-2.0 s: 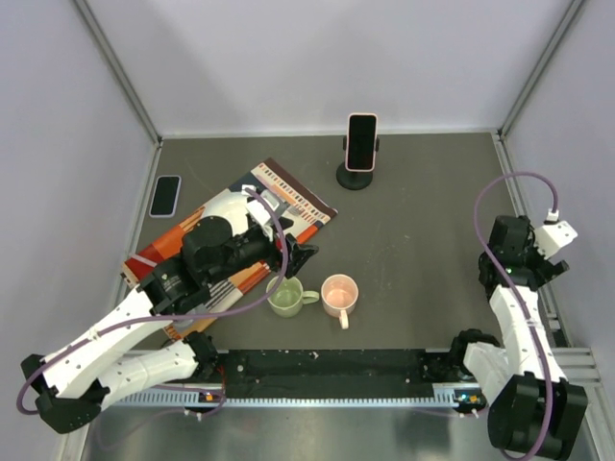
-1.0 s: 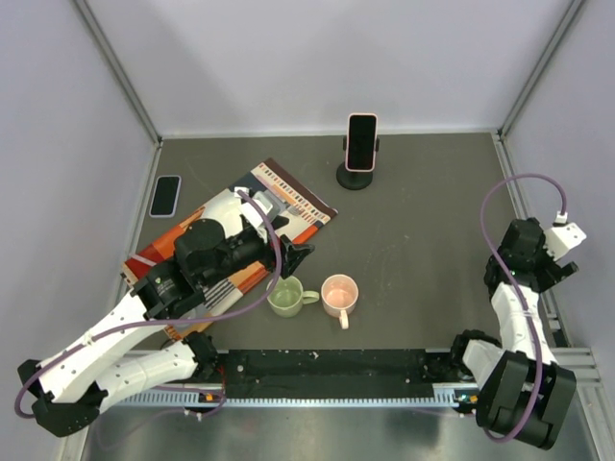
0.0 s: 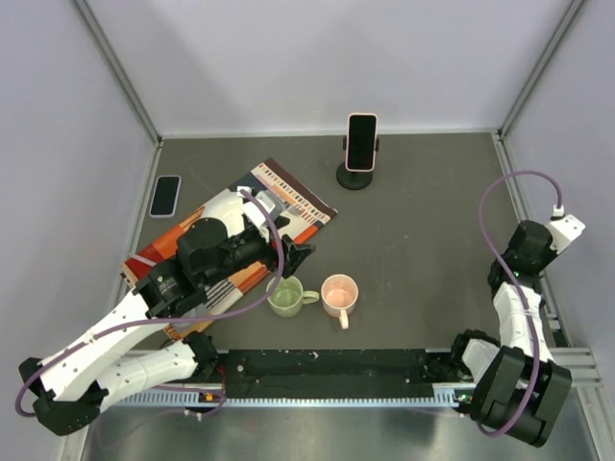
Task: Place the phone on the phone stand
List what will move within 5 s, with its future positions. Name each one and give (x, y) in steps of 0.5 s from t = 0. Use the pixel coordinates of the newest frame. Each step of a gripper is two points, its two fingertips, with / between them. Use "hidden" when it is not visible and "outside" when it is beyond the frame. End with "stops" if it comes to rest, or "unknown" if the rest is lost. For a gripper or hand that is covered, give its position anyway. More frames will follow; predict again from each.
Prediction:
black folding phone stand: hidden (497, 265) (449, 230) (421, 220) (409, 209) (405, 206) (407, 205) (419, 199) (422, 198) (414, 199) (403, 208)
robot's left gripper: (290, 221)/(314, 246) (289, 221)/(313, 245) (285, 220)/(311, 241) (280, 219)/(307, 238) (285, 220)/(312, 238) (284, 221)/(311, 240) (278, 222)/(305, 241) (275, 222)/(302, 241) (282, 224)/(311, 245) (278, 225)/(307, 246) (277, 226)/(306, 248)
robot's right gripper: (539, 251)/(544, 256) (521, 237)/(526, 241) (458, 186)/(461, 190) (411, 193)/(436, 204) (389, 195)/(418, 190) (386, 203)/(416, 210) (385, 201)/(415, 209) (416, 175)/(445, 186) (421, 183)/(443, 200) (429, 195)/(432, 199) (418, 194)/(421, 194)

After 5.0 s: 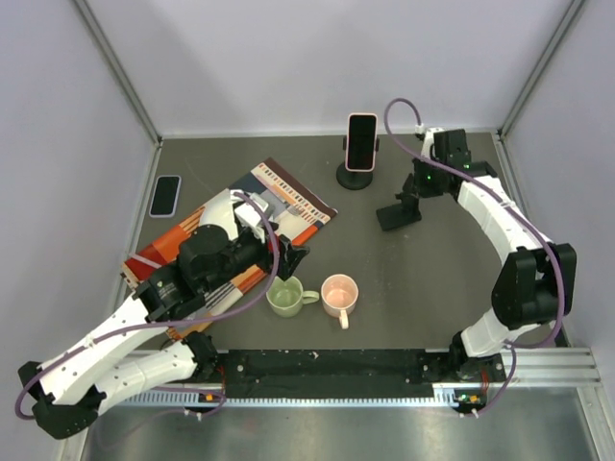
black folding phone stand: (402, 209) (390, 240) (386, 243) (385, 244) (385, 244) (384, 245) (386, 244) (389, 243) (401, 232) (405, 195) (402, 181)
robot's left gripper: (279, 226)/(308, 248) (281, 228)/(309, 250) (282, 228)/(310, 250) (286, 228)/(314, 250) (284, 227)/(312, 249) (283, 227)/(311, 249) (282, 226)/(310, 248) (279, 219)/(309, 239) (266, 205)/(296, 213) (268, 204)/(298, 209) (254, 201)/(284, 204)
robot's right gripper: (414, 192)/(416, 192) (395, 220)/(395, 218) (387, 226)/(407, 205) (375, 228)/(409, 223) (380, 213)/(413, 221) (379, 214)/(404, 221) (378, 215)/(402, 217) (380, 215)/(403, 215) (396, 207)/(420, 208) (397, 170)/(420, 171) (393, 156)/(416, 156)

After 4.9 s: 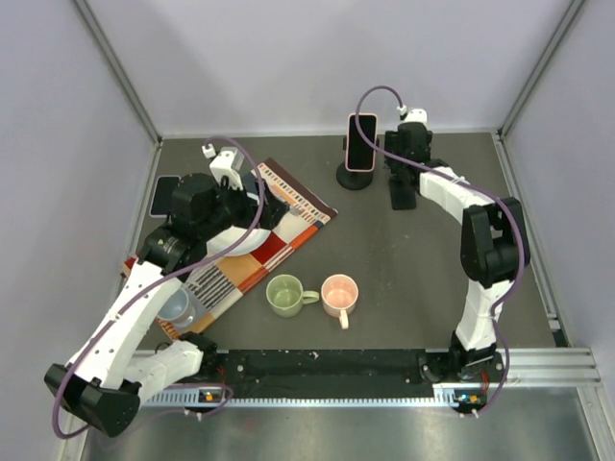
robot's left gripper: (257, 202)/(287, 205) (245, 199)/(274, 200) (213, 196)/(239, 185) (175, 171)/(202, 155) (158, 174)/(187, 169) (143, 198)/(172, 195) (151, 205)/(179, 201) (152, 206)/(180, 201) (143, 195)/(172, 189) (143, 198)/(171, 189) (151, 208)/(176, 199)
robot's right gripper: (393, 157)/(415, 157) (395, 156)/(417, 156) (395, 158)/(427, 159) (360, 199)/(391, 192) (355, 244)/(379, 227) (348, 254)/(369, 235) (346, 255)/(367, 235) stops

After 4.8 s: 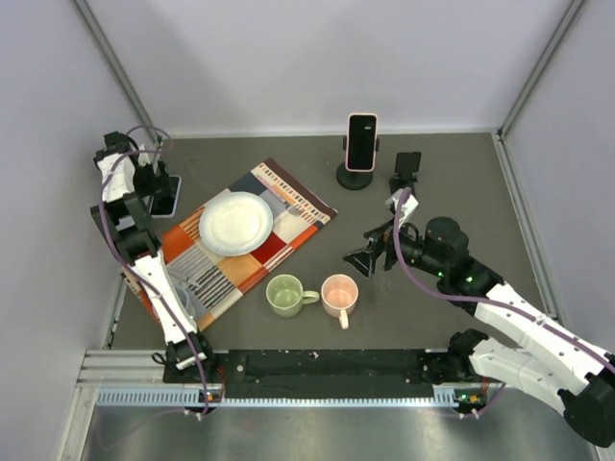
robot's left gripper: (148, 207)/(174, 198) (152, 210)/(178, 201) (157, 209)/(181, 203) (159, 217)/(185, 211) (156, 206)/(182, 199) (158, 207)/(182, 202) (159, 210)/(185, 204) (162, 210)/(184, 205) (159, 210)/(181, 204) (153, 208)/(176, 202) (148, 194)/(171, 186)

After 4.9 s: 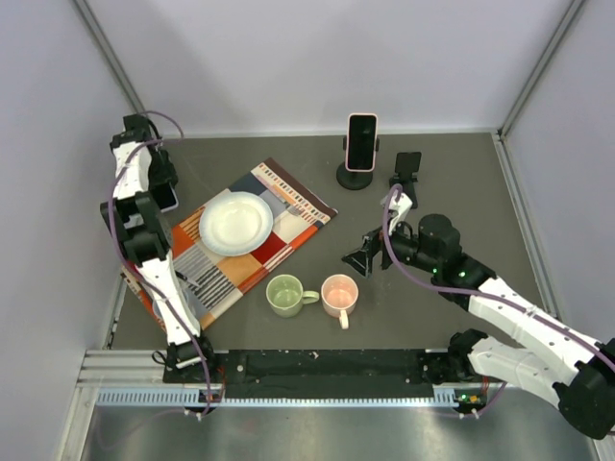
phone in lavender case: (162, 190) (196, 170) (261, 177) (333, 199) (365, 215) (376, 230) (378, 232) (381, 222) (382, 209) stops
robot's left gripper: (148, 196)/(171, 189) (169, 170)/(194, 163) (251, 167)/(276, 170) (326, 209)/(347, 224) (353, 217)/(371, 239) (359, 223)/(375, 248) (357, 223)/(373, 249) (342, 191)/(367, 218) (337, 194)/(351, 206) (348, 197)/(356, 208) (344, 196)/(354, 207)
robot's right gripper: (342, 256)/(363, 237) (345, 254)/(367, 236) (357, 235)/(384, 225) (387, 200)/(413, 203) (378, 206)/(395, 205) (377, 217)/(383, 217) (377, 222)/(378, 222) (388, 214)/(389, 214) (399, 198)/(400, 198) (400, 198)/(400, 198) (405, 198)/(406, 198)

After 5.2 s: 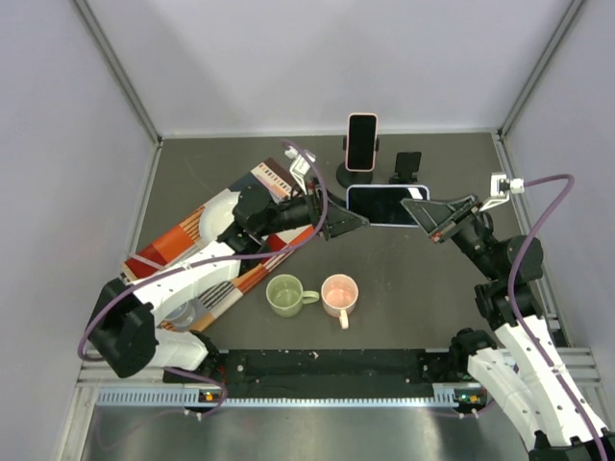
phone in lavender case: (387, 206) (388, 208) (383, 209) (372, 209) (367, 214) (365, 234) (368, 231) (365, 230) (361, 230) (358, 231) (355, 231)
robot's left gripper: (363, 211)/(368, 220) (371, 215)/(371, 218) (369, 216)/(370, 217) (354, 212)/(356, 214) (350, 217)/(352, 218) (351, 234)/(353, 236) (353, 230)/(355, 232) (353, 235)/(355, 237) (354, 236)/(356, 237) (354, 234)/(356, 236) (351, 222)/(365, 231)
robot's right gripper: (405, 197)/(406, 197) (406, 200)/(406, 200) (393, 206)/(405, 202) (390, 224)/(415, 211) (374, 245)/(400, 215) (371, 241)/(394, 209) (360, 252)/(380, 218) (351, 249)/(373, 214) (347, 247)/(370, 213) (347, 244)/(366, 217) (346, 248)/(366, 225)

